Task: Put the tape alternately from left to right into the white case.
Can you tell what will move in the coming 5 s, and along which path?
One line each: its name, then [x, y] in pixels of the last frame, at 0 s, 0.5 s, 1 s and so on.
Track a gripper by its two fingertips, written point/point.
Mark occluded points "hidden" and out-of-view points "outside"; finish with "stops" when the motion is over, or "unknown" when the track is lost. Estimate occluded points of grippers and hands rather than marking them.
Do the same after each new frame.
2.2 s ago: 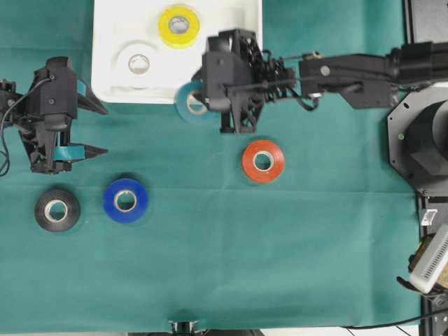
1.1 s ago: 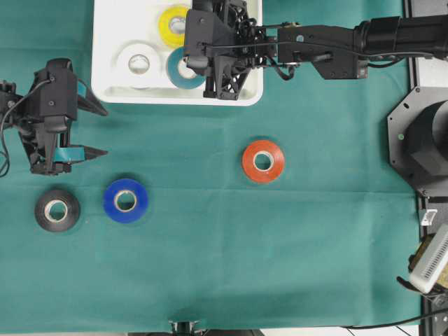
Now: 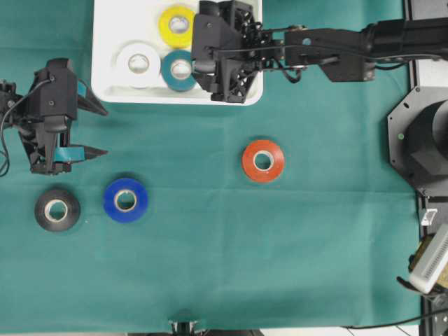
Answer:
black tape roll: [57, 210] [57, 210] [57, 210] [57, 210] [57, 210] [57, 210] [58, 209] [59, 207] [63, 208] [69, 213] [73, 197]
robot's left gripper: [106, 110]/[106, 157] [106, 113]/[105, 160] [104, 119]/[101, 166] [96, 138]/[88, 185] [61, 165]/[50, 211] [63, 169]/[51, 215] [69, 171]/[59, 215] [71, 178]/[63, 209] [69, 188]/[66, 199] [79, 193]/[76, 204] [81, 177]/[79, 189]
robot's right gripper: [191, 80]/[200, 36] [215, 113]/[219, 66] [242, 131]/[242, 84] stops

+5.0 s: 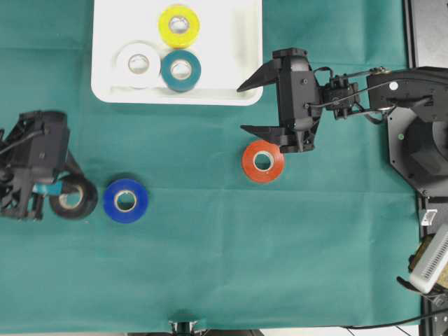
black tape roll: [73, 197] [87, 139] [102, 82] [117, 33] [131, 20] [132, 18] stops
robot's left gripper: [81, 176]/[79, 188] [102, 104]/[104, 115] [101, 30]/[105, 41] [117, 15]/[122, 26] [129, 1]/[134, 11] outside/[138, 18] outside/[135, 23] [117, 5]/[133, 49] [117, 61]/[122, 109] [114, 91]/[113, 139] [113, 92]/[113, 139]

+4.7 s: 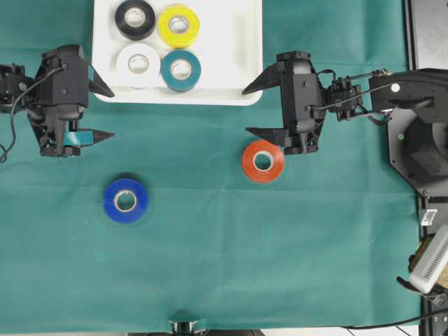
red tape roll: [263, 162] [263, 162] [263, 162] [263, 162] [263, 162] [261, 155] [255, 150] [247, 142] [236, 104] [226, 66] [220, 34]
robot's left gripper: [113, 92]/[113, 139] [113, 92]/[113, 139] [113, 92]/[113, 139] [113, 92]/[113, 139] [113, 92]/[113, 139] [113, 92]/[113, 139] [113, 92]/[113, 139] [113, 92]/[113, 139] [114, 96]/[112, 144] [114, 99]/[112, 147] [114, 106]/[111, 154]
robot's right gripper: [249, 135]/[248, 90] [252, 143]/[250, 97] [261, 161]/[256, 116] [268, 161]/[265, 117] [259, 162]/[257, 120] [257, 149]/[256, 132] [253, 141]/[253, 136] [248, 137]/[248, 132] [235, 108]/[236, 102] [224, 52]/[225, 47] [224, 18]/[227, 13]

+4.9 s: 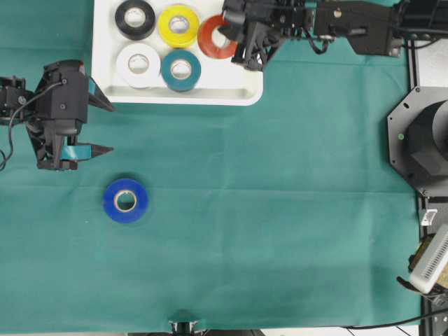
red tape roll: [219, 37] [225, 22] [223, 22] stops
robot's left gripper: [114, 106]/[111, 153] [114, 107]/[111, 155] [114, 107]/[111, 155] [114, 107]/[111, 155] [114, 107]/[111, 155] [114, 107]/[111, 155] [114, 108]/[111, 156] [110, 138]/[107, 185] [109, 156]/[107, 202] [125, 164]/[125, 207] [130, 178]/[130, 191]
robot's right gripper: [223, 24]/[225, 19] [229, 10]/[231, 5] [235, 14]/[240, 4] [228, 28]/outside [235, 71]/[248, 27] [240, 135]/[241, 89] [245, 155]/[242, 109] stops

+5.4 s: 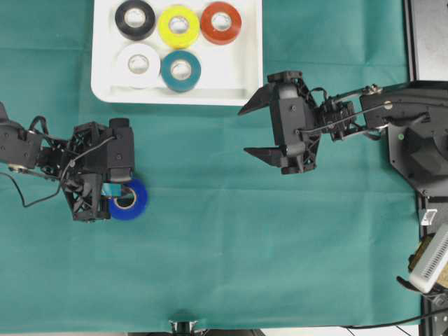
blue tape roll: [125, 198] [115, 200] [135, 161] [165, 115] [199, 79] [214, 69] [221, 66] [227, 65] [224, 68] stops
robot's left gripper: [127, 178]/[127, 190] [119, 177]/[119, 190] [127, 144]/[129, 156] [165, 97]/[168, 109] [200, 56]/[204, 68] [215, 47]/[219, 58] [212, 36]/[223, 69] [211, 32]/[225, 74] [198, 47]/[210, 90] [165, 81]/[171, 127] [140, 99]/[143, 146]

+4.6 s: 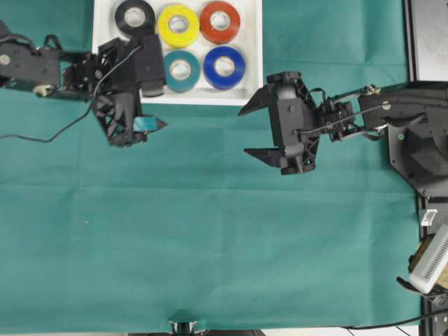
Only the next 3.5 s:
robot's left gripper: [161, 84]/[167, 130] [135, 104]/[137, 151] [124, 109]/[124, 156] [118, 108]/[118, 155] [102, 105]/[102, 153] [83, 101]/[82, 151] [61, 91]/[61, 142] [34, 87]/[32, 139]
robot's right gripper: [247, 156]/[243, 111] [247, 156]/[243, 111] [247, 156]/[243, 111] [248, 156]/[245, 111] [262, 148]/[260, 102] [277, 146]/[277, 100] [294, 145]/[294, 99] [312, 145]/[312, 98]

